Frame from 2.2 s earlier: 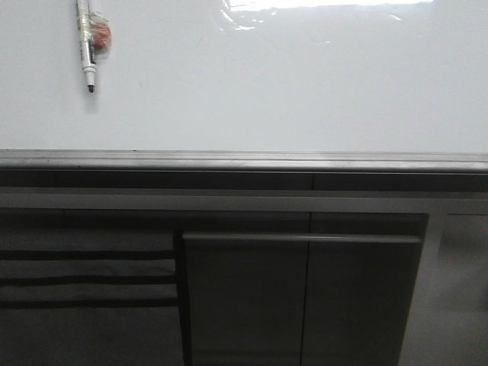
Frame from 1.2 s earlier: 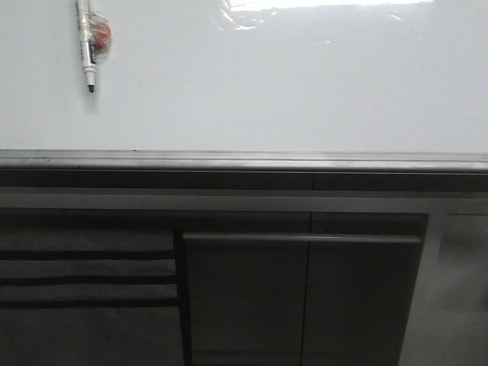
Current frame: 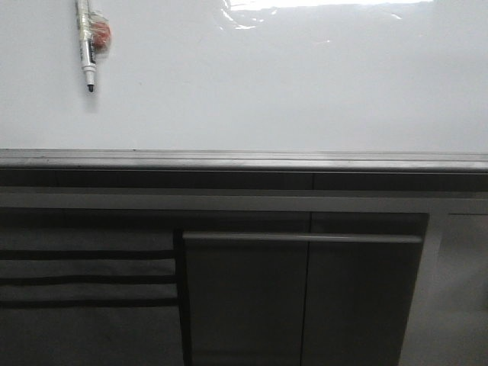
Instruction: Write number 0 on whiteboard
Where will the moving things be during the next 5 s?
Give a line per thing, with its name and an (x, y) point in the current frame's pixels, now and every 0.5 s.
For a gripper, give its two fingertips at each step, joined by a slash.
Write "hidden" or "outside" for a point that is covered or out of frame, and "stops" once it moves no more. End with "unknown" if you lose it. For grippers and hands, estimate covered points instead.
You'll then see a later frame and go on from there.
white marker with taped red magnet: (85, 37) (85, 37) (85, 37) (85, 37) (85, 37) (86, 36) (91, 36) (84, 29) (62, 10) (103, 22) (161, 42)
left gripper: outside outside outside (78, 46)/(14, 52) (101, 56)/(48, 61) (109, 56)/(73, 60) (110, 60)/(84, 60) (94, 57)/(71, 53) (70, 46)/(48, 34) (92, 79)/(70, 58) (125, 123)/(102, 93)

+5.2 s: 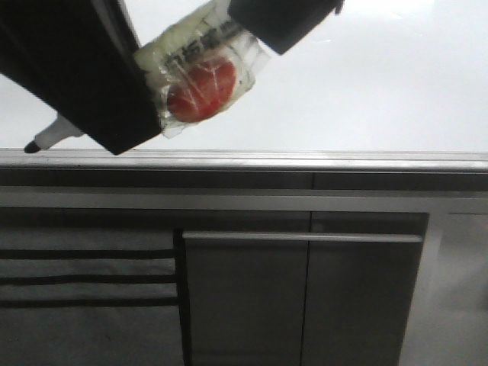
white marker with taped red magnet: (185, 50) (190, 40) (196, 30) (221, 21) (272, 11) (324, 2) (408, 12) (390, 31) (343, 47) (323, 73) (336, 72)
left gripper: (139, 140)/(114, 107) (151, 131)/(126, 99) (164, 122)/(138, 90) (172, 116)/(145, 85) outside outside outside outside outside outside outside
right gripper: (258, 35)/(244, 9) (253, 40)/(240, 12) (248, 44)/(235, 15) (246, 47)/(233, 17) outside outside (435, 20)/(427, 5) (404, 40)/(404, 24) (354, 50)/(355, 39) (334, 71)/(335, 61) (350, 66)/(351, 56)

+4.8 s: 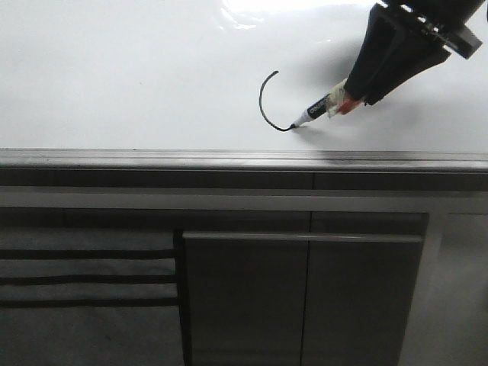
white marker with taped red magnet: (337, 98) (333, 46) (322, 42) (295, 17) (230, 0) (186, 0) (145, 0) (149, 0) (106, 1) (47, 13) (60, 53)
left gripper: outside outside outside outside (58, 32)/(38, 8) (87, 23)/(69, 4) (124, 12)/(107, 0) (127, 9)/(110, 0) (104, 6)/(85, 2) (64, 25)/(40, 23) (91, 71)/(58, 79)
right gripper: (350, 93)/(351, 82) (347, 40)/(348, 31) (337, 38)/(339, 28) (334, 29)/(335, 20) outside outside outside outside outside outside outside

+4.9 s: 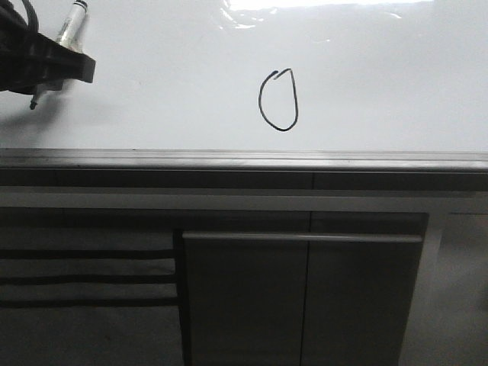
white marker with taped red magnet: (59, 52) (64, 59) (69, 65) (73, 71) stops
left gripper: (92, 72)/(59, 81) (85, 66)/(50, 72) (78, 61)/(40, 63) (72, 56)/(32, 56) outside outside outside outside outside outside outside

